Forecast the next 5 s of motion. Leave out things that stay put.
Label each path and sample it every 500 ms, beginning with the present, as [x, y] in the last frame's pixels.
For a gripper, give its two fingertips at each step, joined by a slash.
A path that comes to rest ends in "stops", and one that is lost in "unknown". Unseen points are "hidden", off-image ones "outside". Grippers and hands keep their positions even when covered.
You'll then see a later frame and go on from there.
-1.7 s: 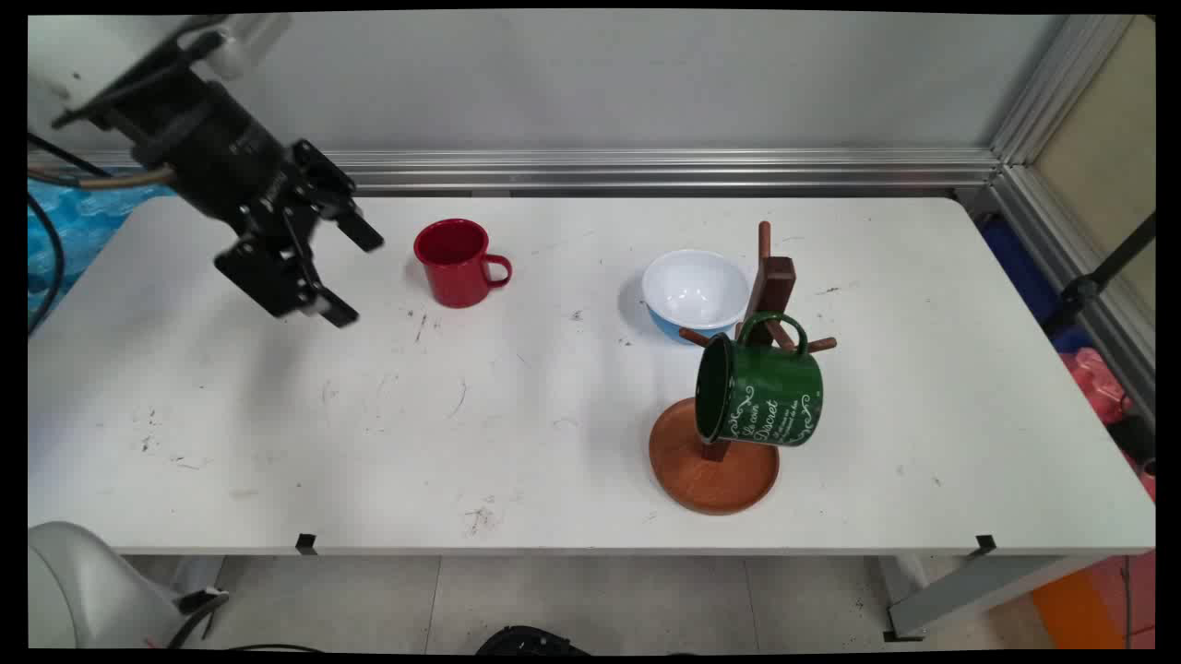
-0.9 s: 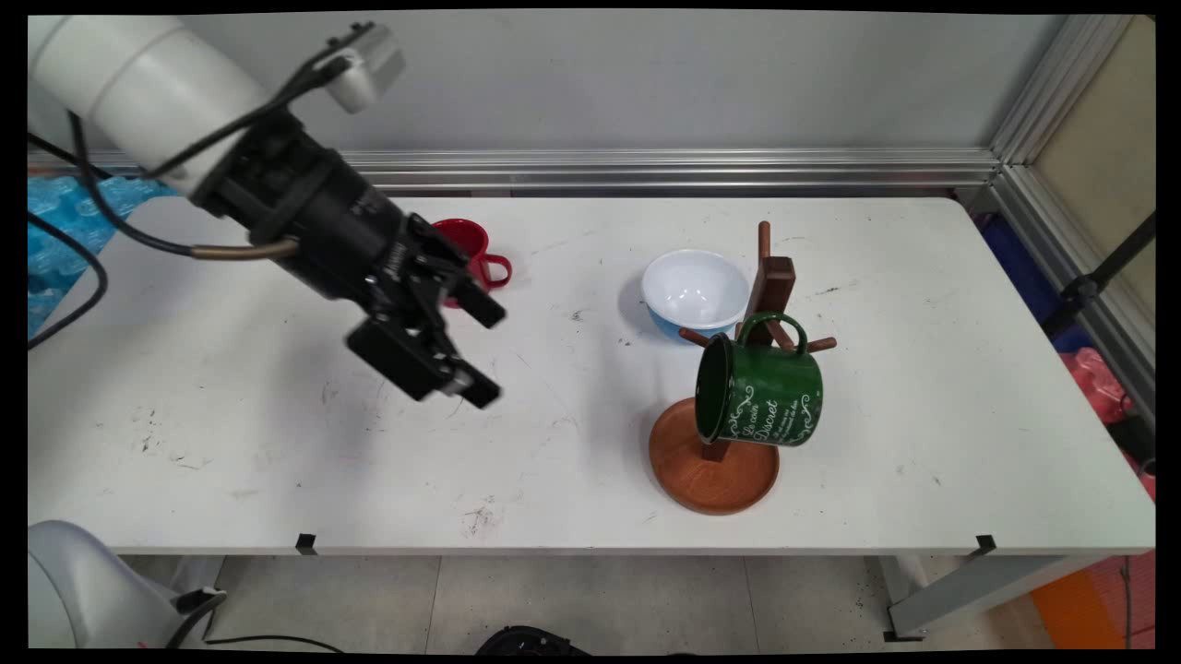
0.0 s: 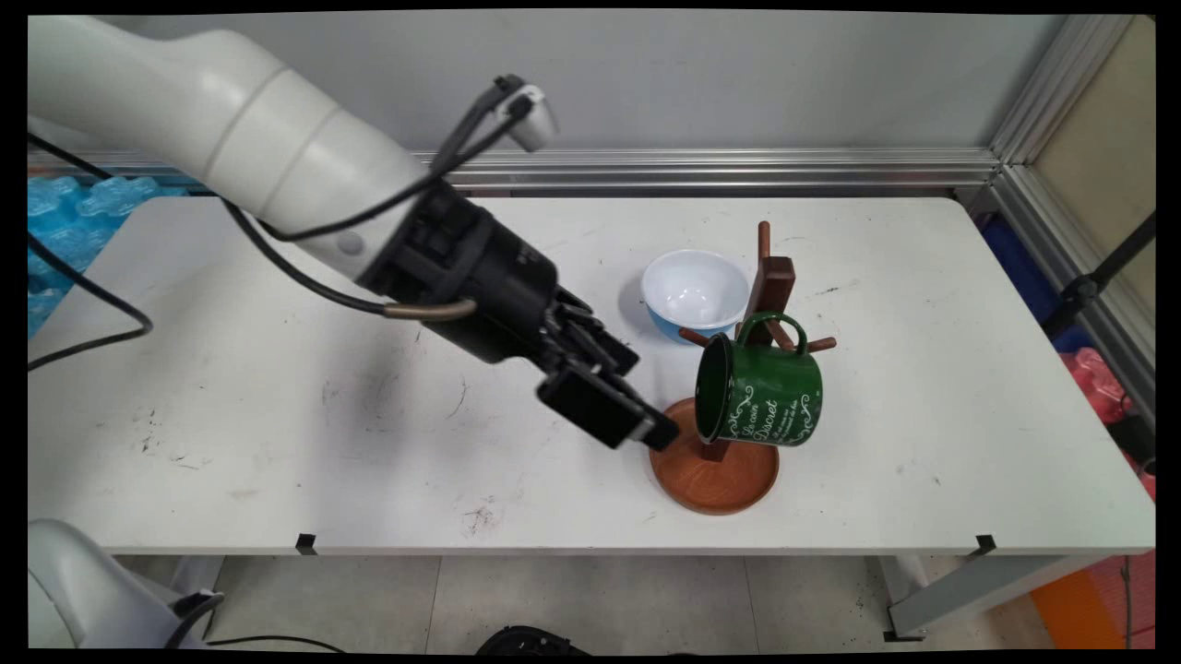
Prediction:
green mug with white lettering: [758, 386] [758, 386] [758, 386] [758, 386] [795, 397] [789, 398] [783, 392] [770, 385] [766, 387] [764, 391] [765, 397]
black two-finger gripper: [670, 437]/[635, 361] [741, 446]/[706, 374] [764, 447]/[727, 378] [783, 448]/[744, 382] [777, 435]/[768, 415] [771, 435]/[762, 417] [763, 423]/[754, 404] [752, 410]/[744, 393] stops

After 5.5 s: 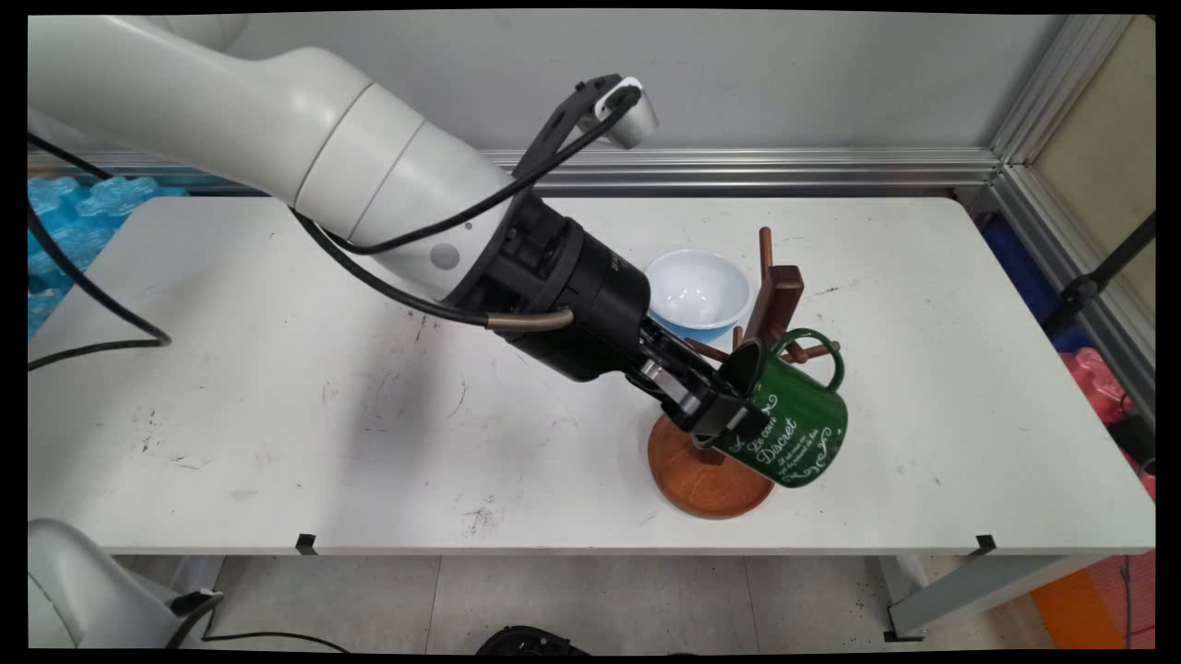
green mug with white lettering: [784, 411] [796, 417] [785, 418] [772, 416] [752, 414] [681, 404] [582, 362] [482, 307] [416, 263] [389, 269] [378, 302]
black two-finger gripper: [764, 428]/[757, 409] [776, 435]/[769, 416] [764, 432]/[757, 414] [749, 426]/[743, 408] [732, 420]/[726, 401] [657, 405]/[654, 386] [554, 363]/[554, 346] [454, 309]/[456, 295] [392, 268]/[396, 255] [366, 277]/[371, 264] [357, 312]/[363, 299]

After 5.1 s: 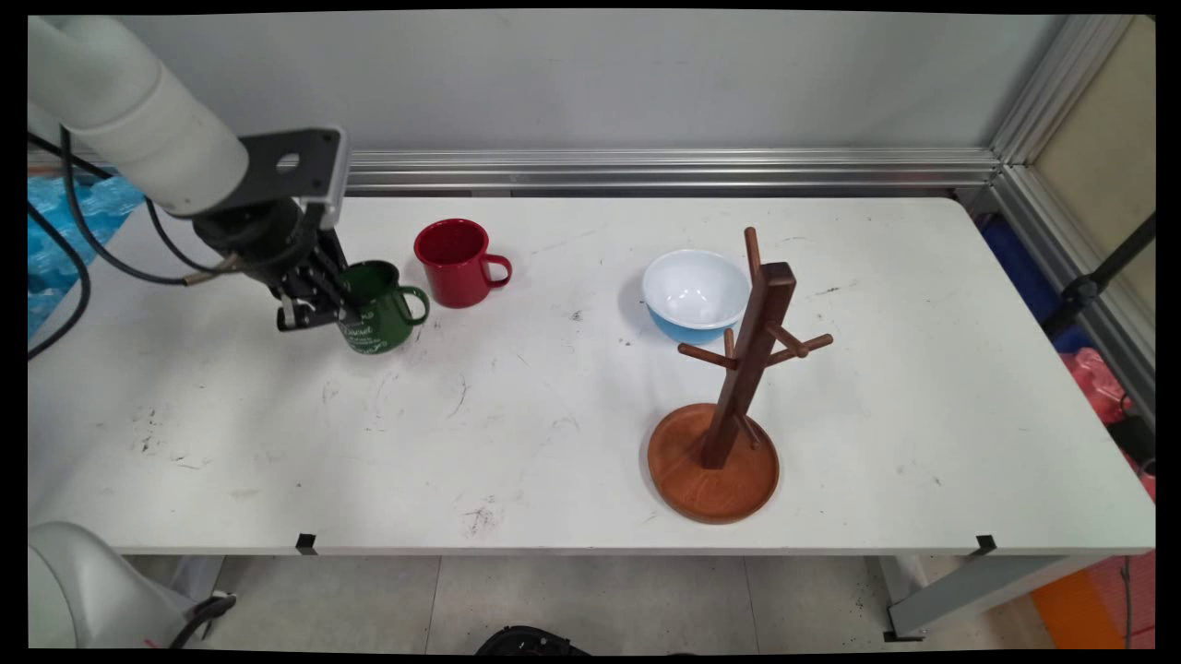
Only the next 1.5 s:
green mug with white lettering: [376, 306] [387, 320] [397, 334] [404, 343]
black two-finger gripper: [356, 317]/[362, 304] [369, 344]/[376, 319] [381, 371]/[389, 333] [389, 389]/[399, 343]

